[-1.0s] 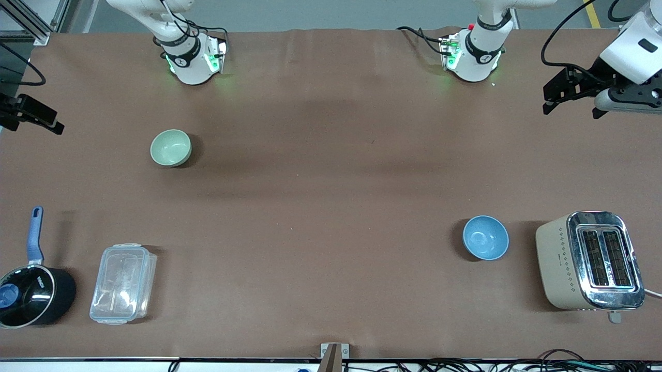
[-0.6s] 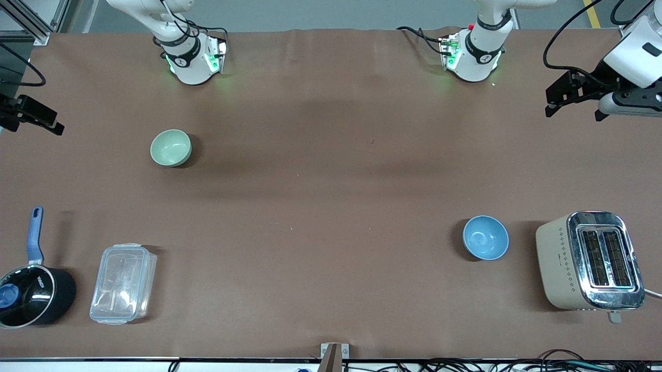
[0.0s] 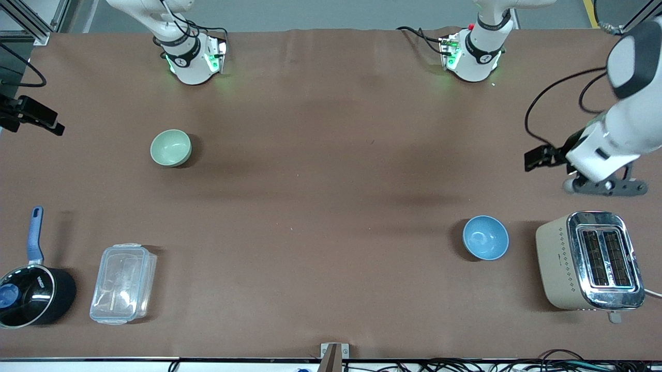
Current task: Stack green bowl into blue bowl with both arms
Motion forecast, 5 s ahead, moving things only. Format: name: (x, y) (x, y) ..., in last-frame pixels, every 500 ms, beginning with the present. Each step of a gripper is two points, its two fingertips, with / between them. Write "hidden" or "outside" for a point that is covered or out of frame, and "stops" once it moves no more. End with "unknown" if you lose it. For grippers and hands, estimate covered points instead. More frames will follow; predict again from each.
green bowl: (171, 148) (171, 148) (171, 148) (171, 148) (171, 148) (171, 148) (171, 148) (171, 148) (170, 154) (190, 155) (242, 161)
blue bowl: (485, 238) (485, 238) (485, 238) (485, 238) (463, 233) (385, 209) (327, 193) (319, 190) stops
robot's left gripper: (526, 170)/(564, 172) (507, 208)/(539, 209) (493, 228)/(515, 228) (496, 234)/(504, 234) (481, 235)/(483, 235) (404, 207)/(406, 207) (344, 192)/(345, 191) (333, 191)/(340, 190) (357, 215)/(385, 211) (454, 217)/(492, 216) (540, 158)/(587, 162)
robot's right gripper: (20, 128)/(61, 132) (20, 128)/(61, 131) (21, 128)/(62, 131) (21, 128)/(62, 132) (47, 143)/(84, 146) (94, 167)/(122, 166) (120, 159)/(140, 157) (149, 158)/(160, 156) (157, 156)/(158, 156) (161, 157)/(162, 156) (222, 161)/(223, 161)

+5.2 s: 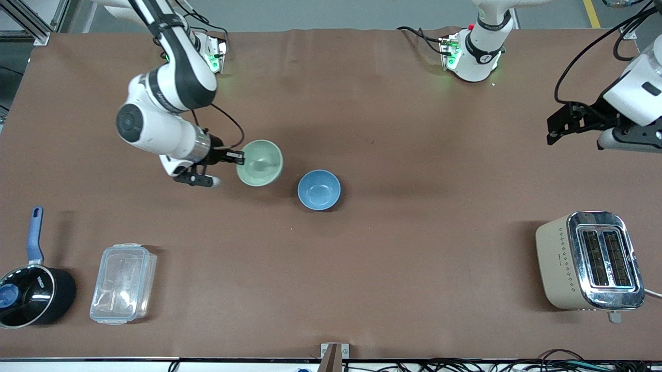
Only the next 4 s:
green bowl: (260, 163) (299, 178) (317, 183) stops
robot's left gripper: (550, 142)/(596, 146) (543, 120)/(588, 122) (543, 119)/(588, 121) (547, 118)/(592, 121) (548, 119)/(592, 121) (545, 127)/(589, 129) stops
robot's right gripper: (240, 161)/(241, 161) (287, 176)/(287, 176) (301, 179)/(302, 180) (300, 182)/(301, 183) (296, 181)/(307, 183) (250, 193)/(270, 199) (152, 191)/(170, 193) (69, 158)/(100, 157) (55, 124)/(96, 124)

